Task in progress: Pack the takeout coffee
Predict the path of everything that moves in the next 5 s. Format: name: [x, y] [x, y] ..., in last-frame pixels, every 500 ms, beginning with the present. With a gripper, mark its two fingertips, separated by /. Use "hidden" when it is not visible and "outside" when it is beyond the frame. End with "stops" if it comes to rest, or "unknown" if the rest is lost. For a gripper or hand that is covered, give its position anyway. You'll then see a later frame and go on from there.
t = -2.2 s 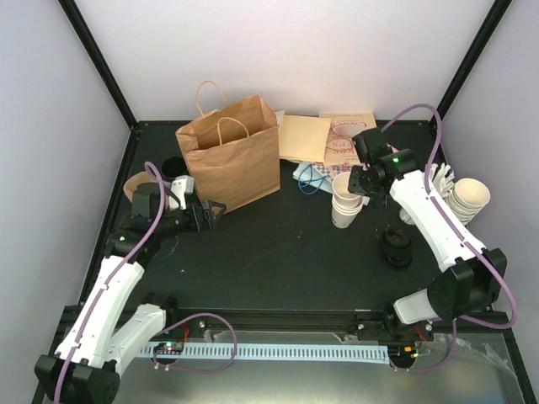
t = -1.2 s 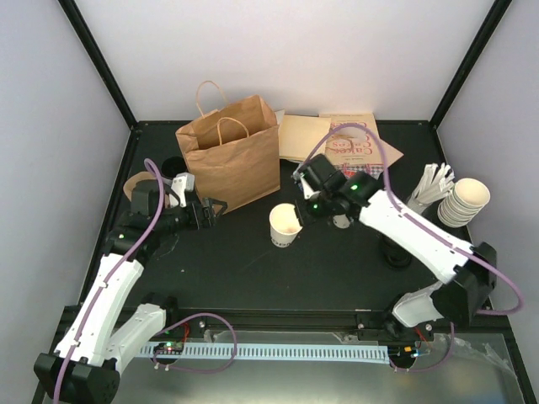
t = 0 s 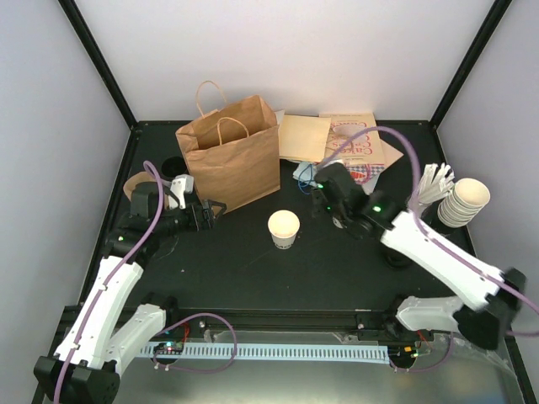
robot's right gripper: [313, 194]/[326, 191] [353, 205]/[375, 208] [387, 228]/[401, 235] [383, 226]/[395, 231] [386, 226]/[393, 229] [385, 228]/[392, 230] [389, 229]/[390, 229] [395, 221]/[395, 221] [396, 221]/[397, 222] [387, 225]/[394, 228] [381, 237]/[393, 243]

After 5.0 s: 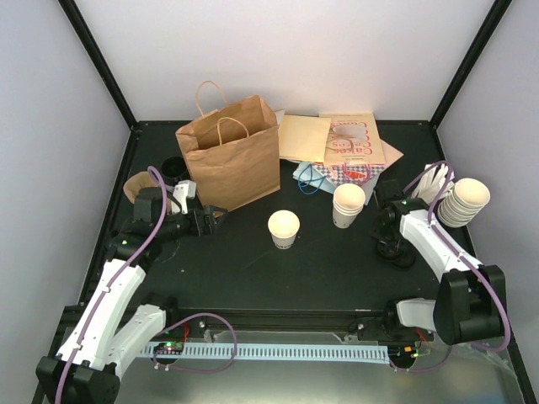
black cup lid: [389, 247] [390, 247] [391, 246] [394, 244] [386, 237] [353, 232] [319, 227] [288, 222] [284, 223] [281, 224] [280, 225]
robot's left gripper: [203, 213]/[226, 212] [203, 214]/[227, 213] [204, 215]/[227, 213] [204, 215]/[227, 213] [204, 215]/[227, 213] [203, 214]/[226, 212] [212, 221]/[233, 217] [224, 221]/[244, 217] [227, 219]/[246, 215] [229, 221]/[248, 217] [230, 222]/[249, 217]
robot's right gripper: [381, 237]/[393, 243] [377, 237]/[387, 242] [379, 238]/[385, 240] [384, 239]/[386, 239] [378, 230]/[380, 230] [373, 230]/[374, 230] [314, 215]/[315, 215] [282, 219]/[283, 219] [277, 221]/[278, 220] [273, 220]/[275, 220] [269, 224]/[272, 223]

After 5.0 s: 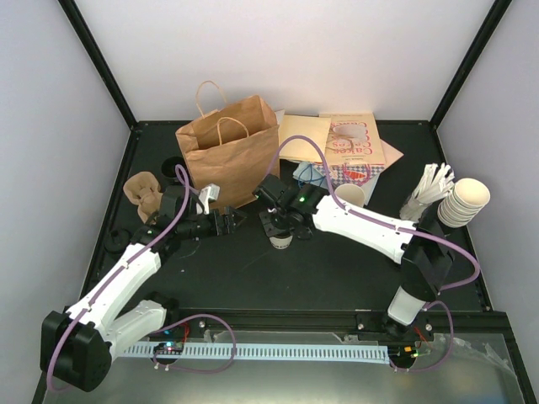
robot's left gripper: [230, 222]/[249, 217] [231, 223]/[250, 218] [237, 223]/[254, 219] [245, 223]/[258, 220] [248, 224]/[260, 221] [249, 223]/[260, 220] [250, 223]/[261, 220] [252, 225]/[261, 222] [257, 226]/[265, 223] [263, 226]/[269, 222] [265, 226]/[269, 221]
robot's right gripper: [269, 224]/[272, 223] [265, 221]/[272, 218] [278, 202]/[290, 198] [275, 225]/[300, 209] [269, 228]/[294, 212] [270, 227]/[294, 213] [271, 228]/[294, 216] [271, 229]/[291, 217] stops

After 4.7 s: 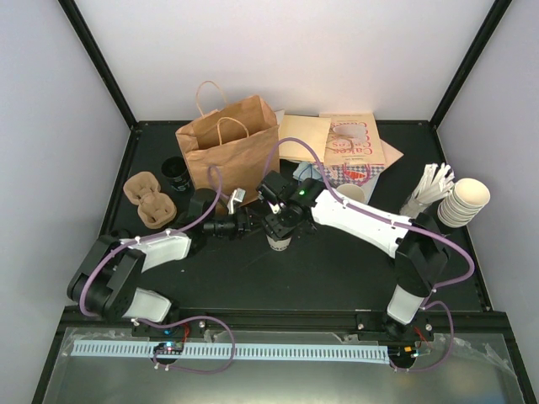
white paper cup: [279, 233] [279, 234] [280, 234] [279, 235] [280, 235] [280, 243] [279, 254] [279, 263] stops
black cup lid: [279, 226] [279, 227] [280, 228] [280, 229] [280, 230] [280, 237] [280, 248] [280, 258] stops
robot's left gripper: [264, 225]/[269, 221] [265, 227]/[269, 222] [262, 227]/[267, 223] [261, 230]/[265, 227] [263, 231]/[266, 229] [253, 232]/[260, 228] [252, 239]/[259, 237] [254, 253]/[259, 253] [260, 255]/[265, 254] [260, 252]/[266, 250] [264, 243]/[270, 241]
robot's right gripper: [270, 231]/[289, 218] [271, 233]/[289, 219] [271, 234]/[289, 220] [271, 235]/[288, 220] [273, 237]/[288, 221] [276, 252]/[289, 235] [275, 264]/[286, 245] stops

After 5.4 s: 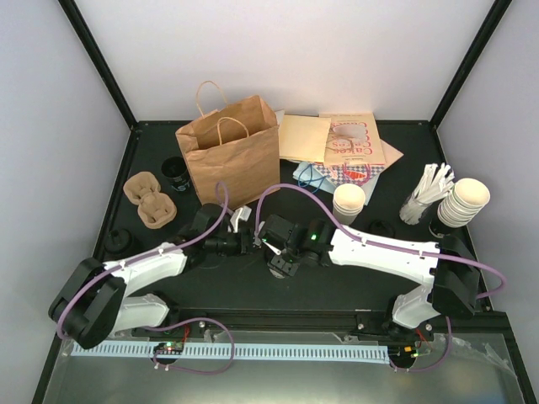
white paper cup: [279, 263] [279, 263] [279, 263] [280, 263] [280, 263] [281, 261] [283, 258] [284, 255] [297, 244] [302, 237] [302, 234]
black cup lid: [280, 258] [280, 258] [280, 258] [281, 258] [282, 258] [283, 256] [284, 252] [286, 249] [299, 239] [304, 232] [307, 229]
robot's left gripper: [264, 245]/[270, 244] [262, 246]/[269, 245] [260, 255]/[267, 254] [260, 260]/[267, 259] [261, 261]/[269, 260] [263, 265]/[271, 263] [265, 269]/[272, 267] [254, 264]/[265, 263] [209, 199]/[225, 197] [168, 130]/[196, 128] [181, 111]/[208, 118]
robot's right gripper: [275, 266]/[286, 246] [276, 265]/[288, 246] [275, 264]/[288, 246] [275, 264]/[288, 246] [276, 264]/[289, 246] [277, 264]/[289, 246] [277, 264]/[290, 246] [278, 256]/[293, 239] [294, 243]/[311, 228] [298, 235]/[315, 221] [302, 234]/[320, 219]

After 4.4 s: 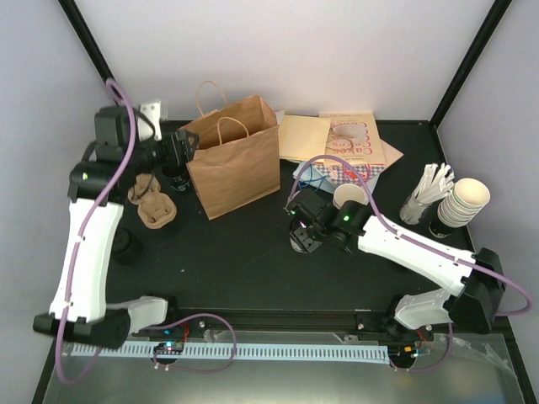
white paper cup: [302, 237] [302, 234] [303, 229] [307, 209] [312, 174] [287, 203] [274, 243] [268, 252] [264, 256] [264, 243] [270, 242]
black cup lid: [304, 232] [306, 229] [309, 224] [314, 206] [321, 174] [294, 202] [279, 244] [273, 255] [268, 260] [264, 244] [271, 242]
brown paper bag: [230, 157] [230, 157] [231, 156] [238, 160] [256, 179] [260, 198] [265, 224] [270, 237] [272, 247] [273, 258] [272, 254]
brown pulp cup carrier: hidden hidden hidden hidden [251, 189] [256, 199] [261, 211] [266, 222] [269, 232] [273, 242] [267, 242]
robot's left gripper: [170, 140]/[197, 138] [180, 112]/[207, 119] [194, 111]/[211, 119] [214, 123]/[215, 123] [240, 159]/[241, 160] [246, 174]/[246, 174] [248, 187]/[248, 187] [252, 212]/[253, 213] [252, 212]/[253, 212] [254, 223]/[255, 223] [244, 209]/[245, 209]
robot's right gripper: [298, 236]/[315, 222] [301, 234]/[319, 219] [304, 231]/[322, 215] [309, 208]/[330, 192] [322, 179]/[346, 161] [294, 212]/[311, 190] [282, 256]/[291, 231] [277, 255]/[280, 229] [273, 275]/[270, 252] [268, 260]/[266, 237] [277, 258]/[276, 234]

